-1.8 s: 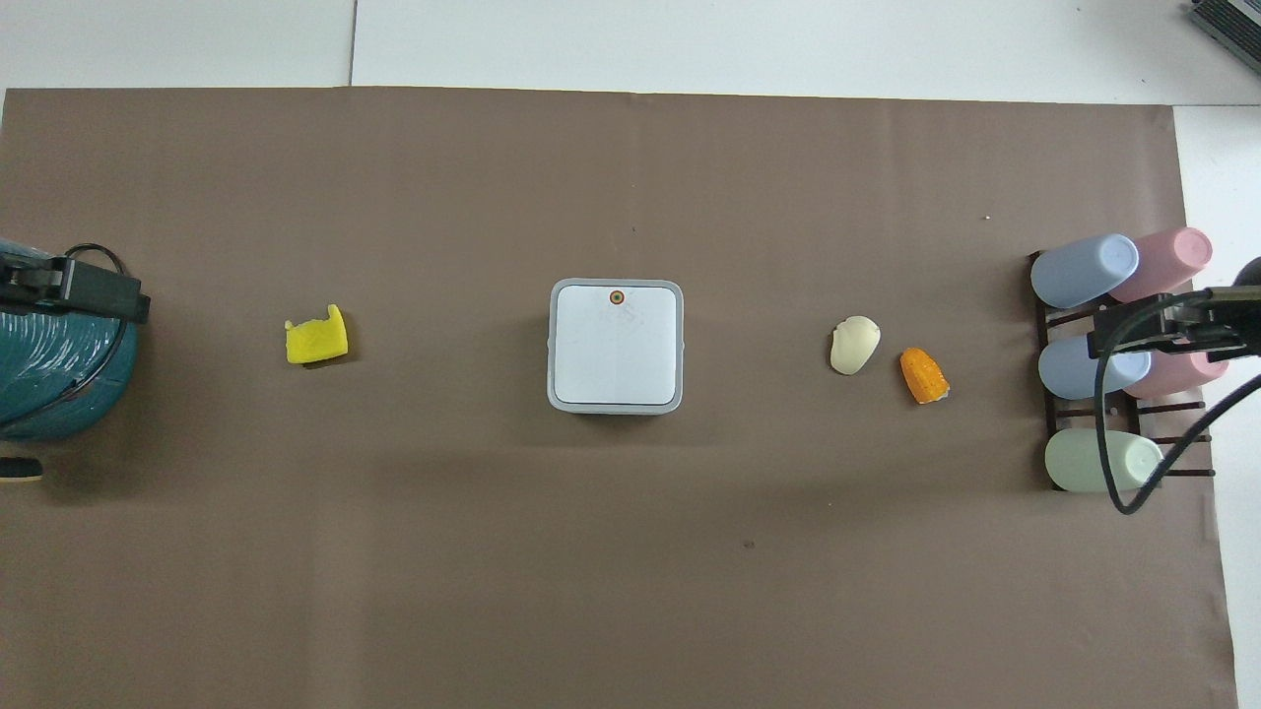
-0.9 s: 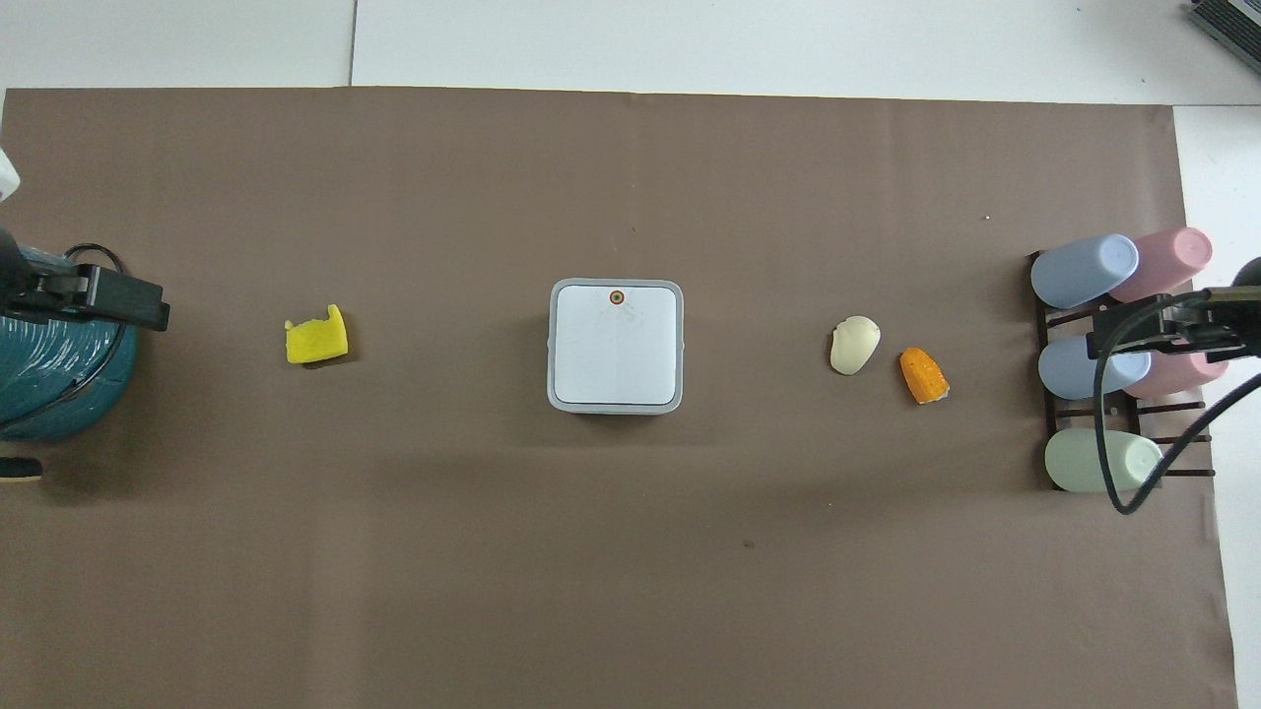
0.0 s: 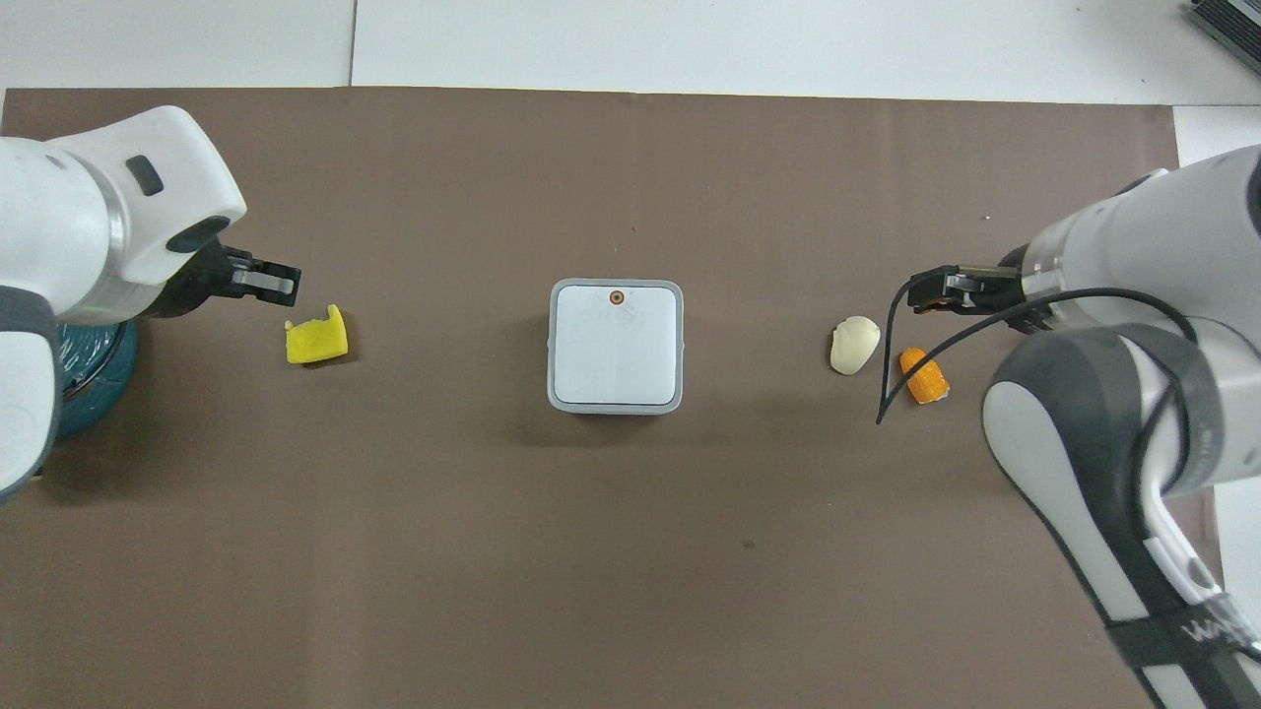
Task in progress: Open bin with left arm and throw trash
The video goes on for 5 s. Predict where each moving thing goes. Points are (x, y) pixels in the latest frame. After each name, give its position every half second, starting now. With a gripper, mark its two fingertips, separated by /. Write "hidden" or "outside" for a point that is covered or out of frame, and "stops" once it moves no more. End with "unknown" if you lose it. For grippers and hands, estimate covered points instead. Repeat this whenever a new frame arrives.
white bin lid: (615, 345) (615, 345) (615, 345) (615, 345) (615, 345) (615, 352) (615, 388) stops
cream oval scrap: (853, 345) (853, 345) (853, 345) (853, 344) (856, 337) (858, 310) (774, 314) (668, 319) (638, 329) (626, 338) (632, 339)
robot's left gripper: (268, 277)/(267, 277) (456, 276)/(455, 276) (568, 277)/(567, 277) (604, 281)/(603, 281) (619, 295)/(619, 295) (587, 313)/(586, 313) (478, 343)/(478, 342) (378, 307)/(356, 305) (302, 267)/(228, 262) (327, 280)/(259, 277) (353, 338)/(293, 335)
robot's right gripper: (1014, 316)/(926, 304) (910, 305)/(840, 290) (897, 349)/(832, 331) (877, 352)/(827, 337) (859, 337)/(845, 333) (873, 302)/(862, 299) (773, 309)/(762, 305) (670, 311)/(660, 305) (627, 323)/(619, 318) (639, 335)/(607, 316) (657, 339)/(590, 302)

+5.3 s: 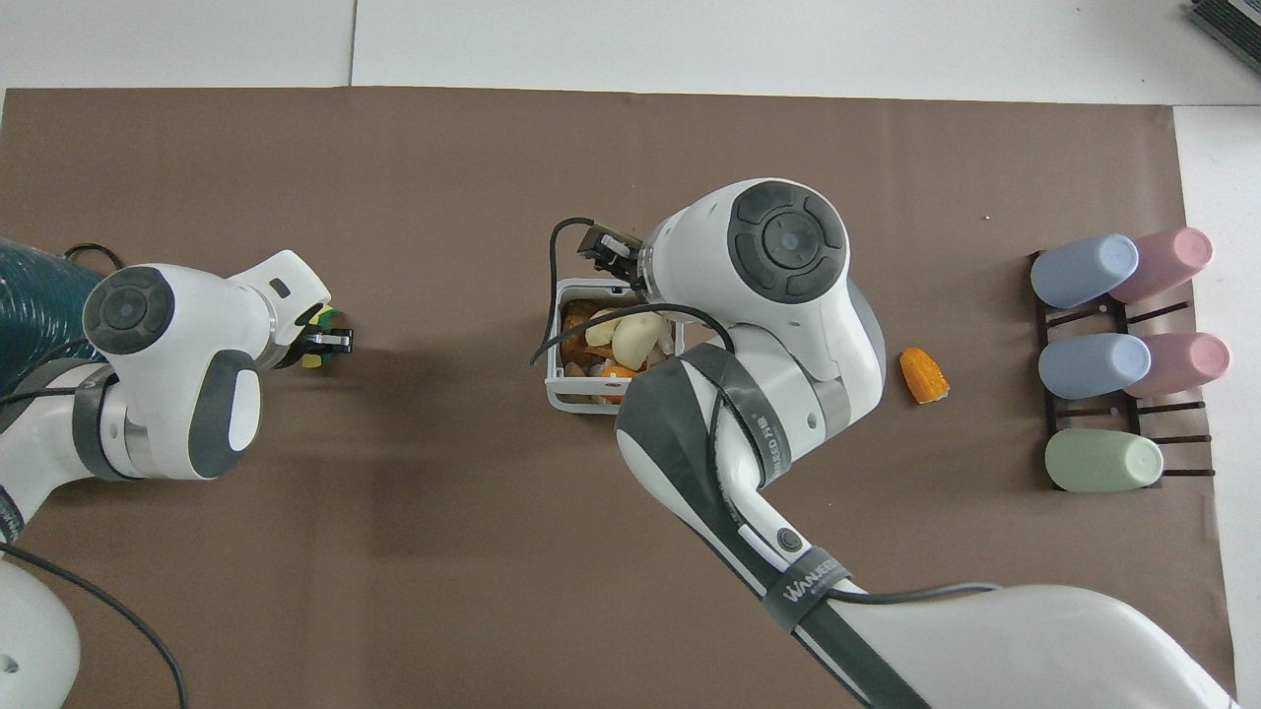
yellow sponge piece: (313, 337) (325, 286) (473, 300) (617, 350) (652, 362) (656, 362) (656, 362) (656, 362) hidden hidden hidden
orange scrap: (922, 374) hidden (922, 374) (922, 374) (922, 374) (920, 369) (870, 323) (765, 284) (651, 293) (605, 324) (589, 349)
robot's left gripper: (339, 340)/(313, 339) (327, 278)/(324, 278) (492, 288)/(488, 288) (614, 319)/(587, 311) (629, 337)/(553, 313) (494, 340)/(412, 330) (310, 309)/(218, 306) (182, 304)/(71, 299) (172, 298)/(61, 294) (175, 309)/(65, 302) (181, 322)/(73, 315)
robot's right gripper: (677, 301)/(607, 261) (858, 259)/(775, 244) (949, 292)/(878, 316) (953, 342)/(895, 376) (952, 364)/(897, 397) (931, 373)/(908, 384) (894, 326)/(865, 333) (764, 295)/(735, 293) (653, 297)/(625, 290) (621, 320)/(593, 314) (616, 336)/(588, 330)

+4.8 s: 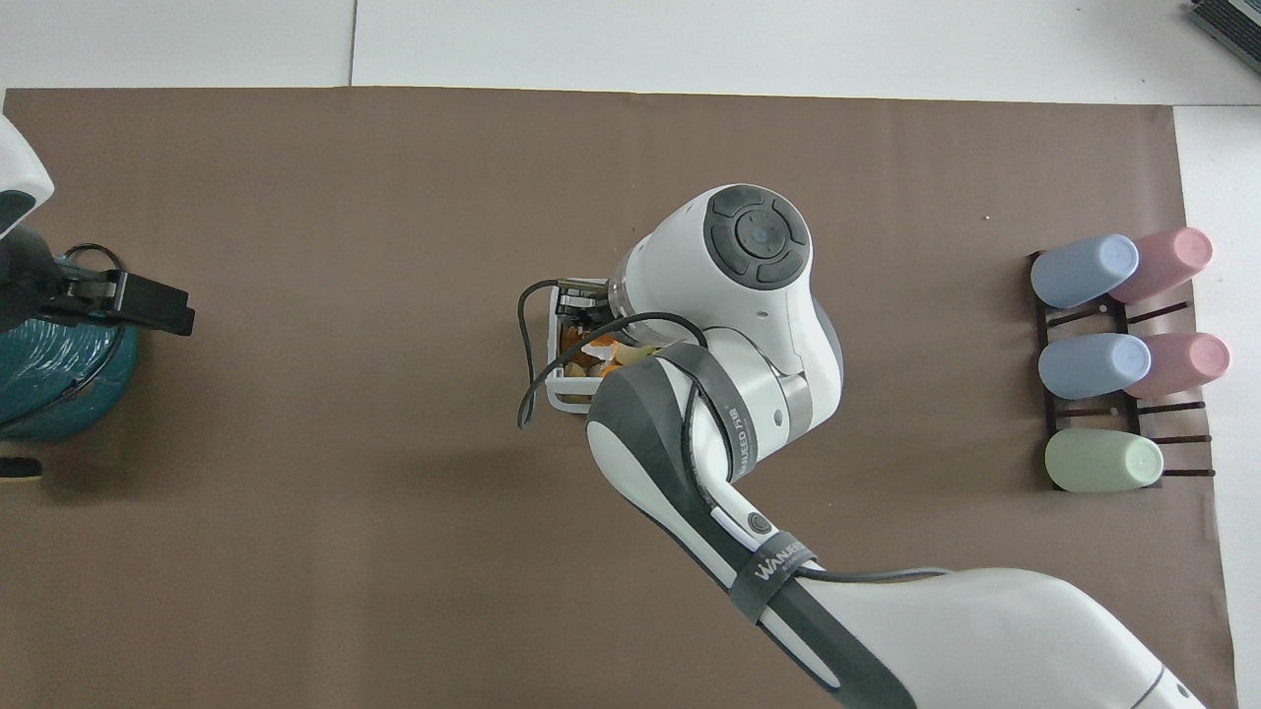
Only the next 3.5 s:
robot's right gripper: (615, 333)/(587, 327) (634, 339)/(574, 327) (657, 317)/(581, 301) (842, 230)/(757, 213) (1032, 220)/(932, 211) (1212, 271)/(1101, 259) (1250, 321)/(1135, 315) (1237, 342)/(1123, 341)

